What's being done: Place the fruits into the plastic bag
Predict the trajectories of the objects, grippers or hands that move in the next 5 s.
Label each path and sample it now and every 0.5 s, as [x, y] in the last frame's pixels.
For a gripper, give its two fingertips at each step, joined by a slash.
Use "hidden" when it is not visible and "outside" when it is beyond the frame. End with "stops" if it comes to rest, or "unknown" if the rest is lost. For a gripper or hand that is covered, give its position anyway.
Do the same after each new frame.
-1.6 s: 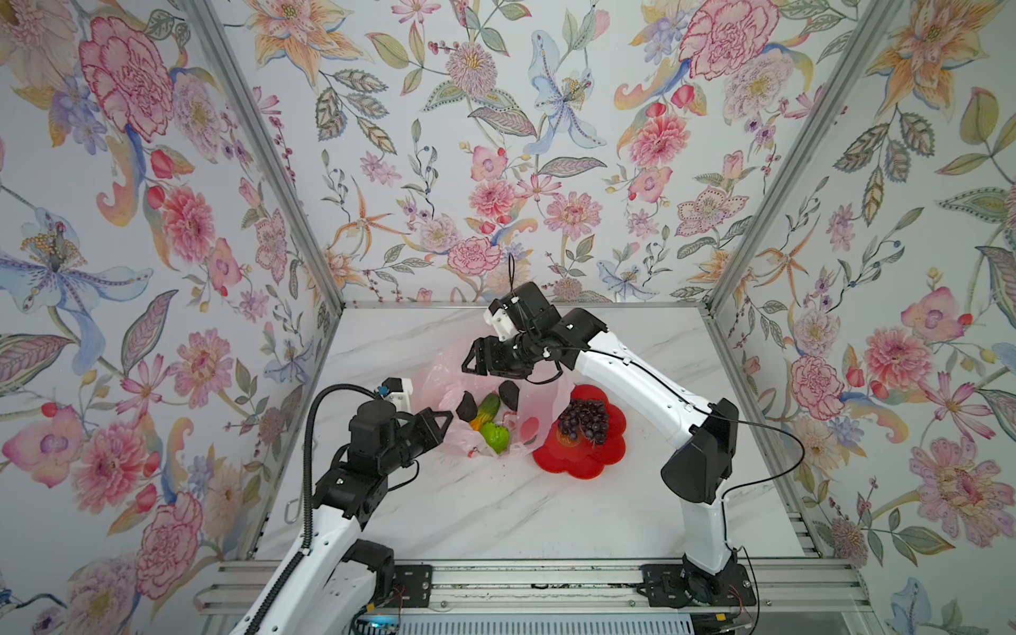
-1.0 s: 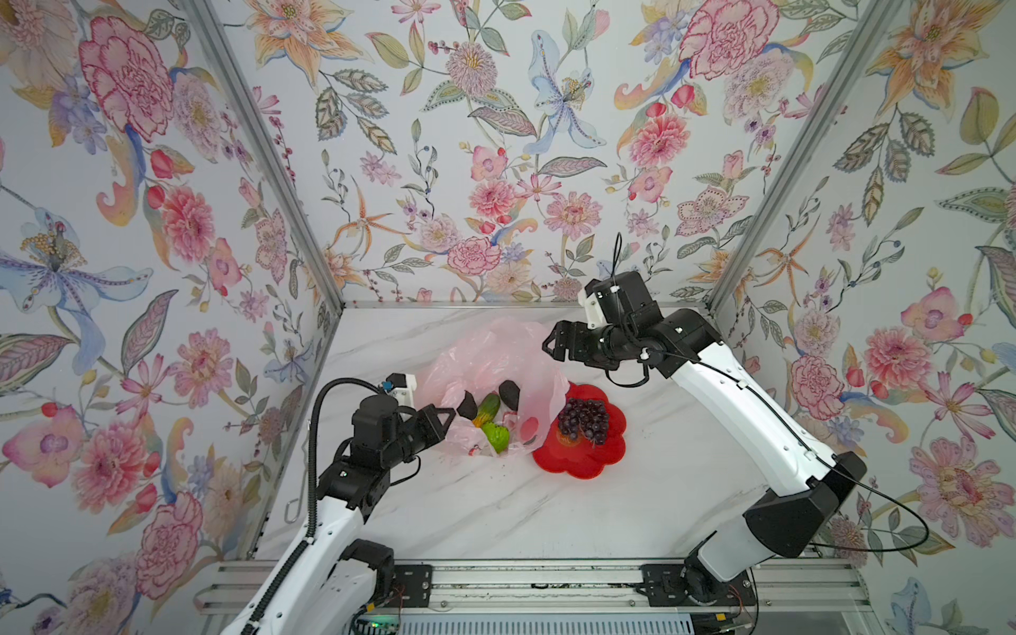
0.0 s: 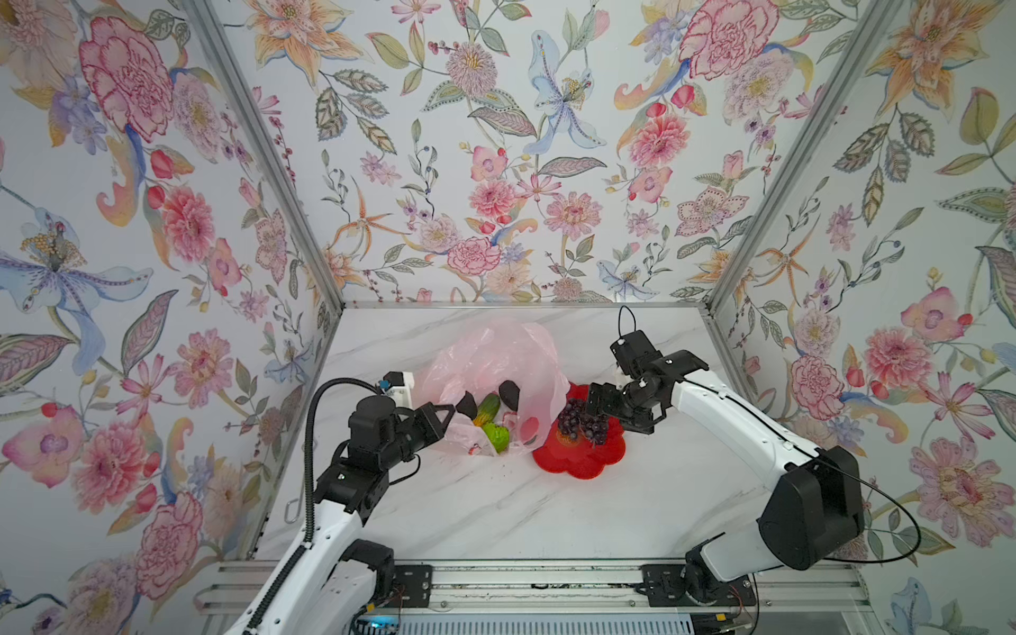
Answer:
bunch of dark grapes: [584, 421] [584, 421] [583, 421] [581, 420] [583, 410] [588, 384] [598, 326] [584, 292] [534, 340] [507, 386] [482, 393]
robot's right gripper: [583, 414]/[622, 427] [580, 427]/[619, 436] [569, 424]/[605, 431] [571, 423]/[591, 426] [574, 422]/[584, 424] [580, 397]/[588, 398] [596, 337]/[603, 339] [584, 286]/[591, 289] [528, 357]/[536, 357] [505, 396]/[514, 396] [476, 404]/[490, 404]

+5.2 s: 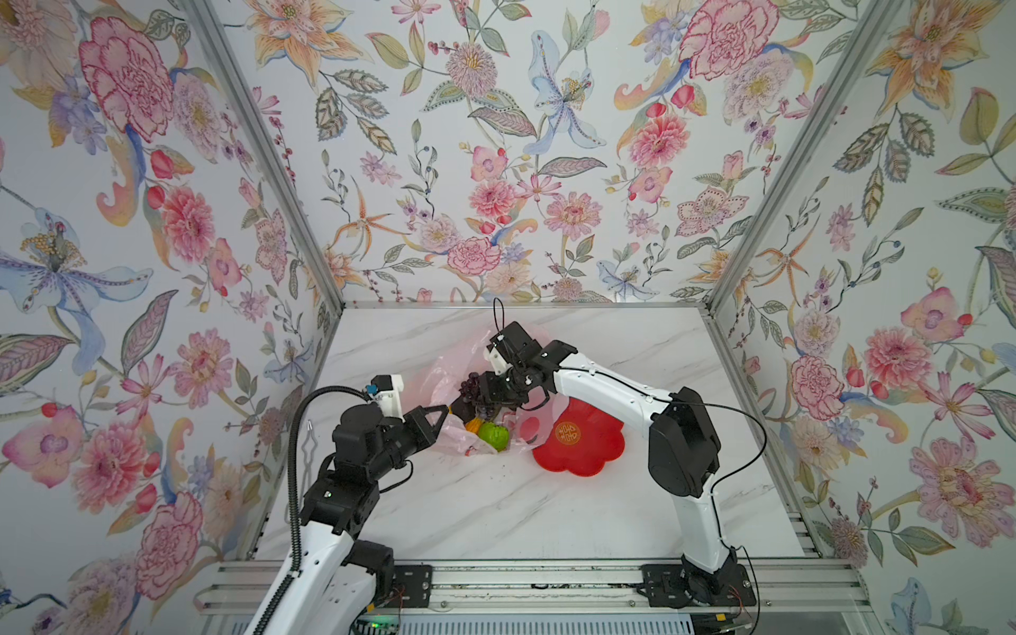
bunch of dark grapes: [479, 392] [483, 392] [483, 392] [483, 391] [484, 389] [484, 389] [484, 389] [491, 373] hidden hidden hidden
pink plastic bag: [494, 391] [494, 391] [494, 391] [494, 391] [494, 391] [494, 391] [491, 389] [479, 362] [433, 373] [492, 329] [472, 327]
robot's left gripper: [447, 409]/[447, 408] [448, 409]/[448, 409] [446, 408]/[447, 408] [447, 408]/[447, 408] [448, 401]/[449, 401] [449, 399]/[449, 399] [448, 401]/[448, 400] [434, 311]/[434, 311] [408, 244]/[408, 244] [422, 261]/[422, 261] [428, 233]/[428, 232]
robot's right gripper: [472, 402]/[490, 403] [471, 403]/[491, 403] [462, 404]/[497, 404] [459, 392]/[496, 384] [527, 337]/[568, 333] [532, 375]/[568, 370] [548, 372]/[549, 372] [526, 292]/[527, 292] [501, 284]/[502, 284] [516, 259]/[517, 259] [543, 234]/[544, 234]

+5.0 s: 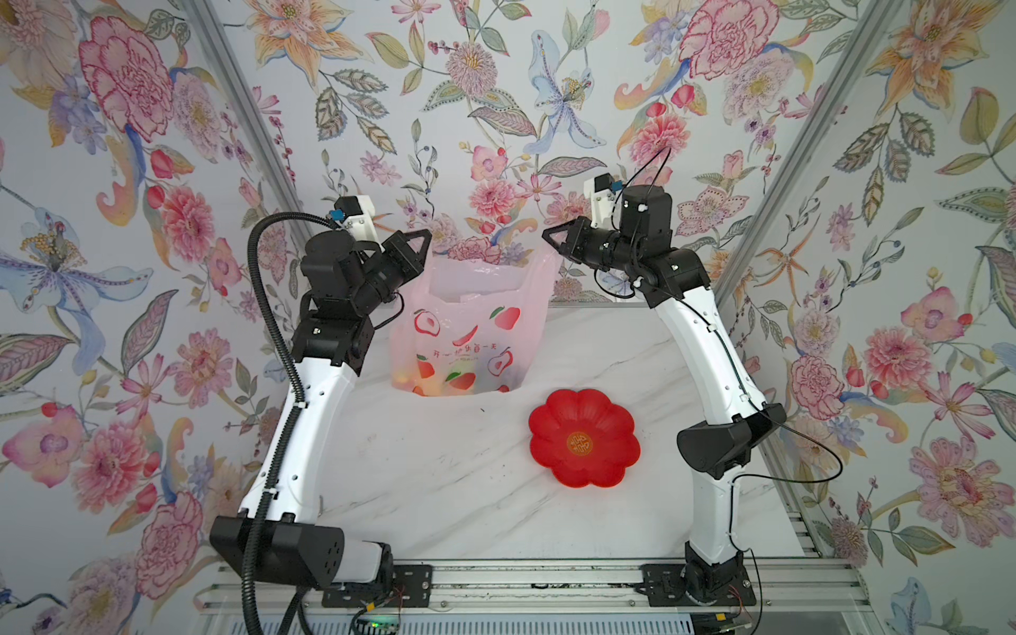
pink plastic bag: [472, 327] [508, 324] [516, 322] [523, 321] stops
robot's left gripper: [428, 233]/[428, 232] [457, 242]/[457, 242] [495, 267]/[506, 259] [464, 267]/[494, 257] [369, 293]/[410, 278] [336, 373]/[377, 350] [334, 399]/[375, 378] [333, 397]/[376, 380] [346, 397]/[387, 385] [364, 386]/[405, 383] [366, 383]/[408, 381]
robot's right gripper: [543, 234]/[544, 234] [557, 233]/[558, 234] [563, 243]/[573, 252] [576, 243]/[594, 256] [621, 252]/[648, 270] [684, 346]/[725, 358] [664, 400]/[706, 407] [663, 393]/[703, 399] [652, 393]/[692, 396] stops

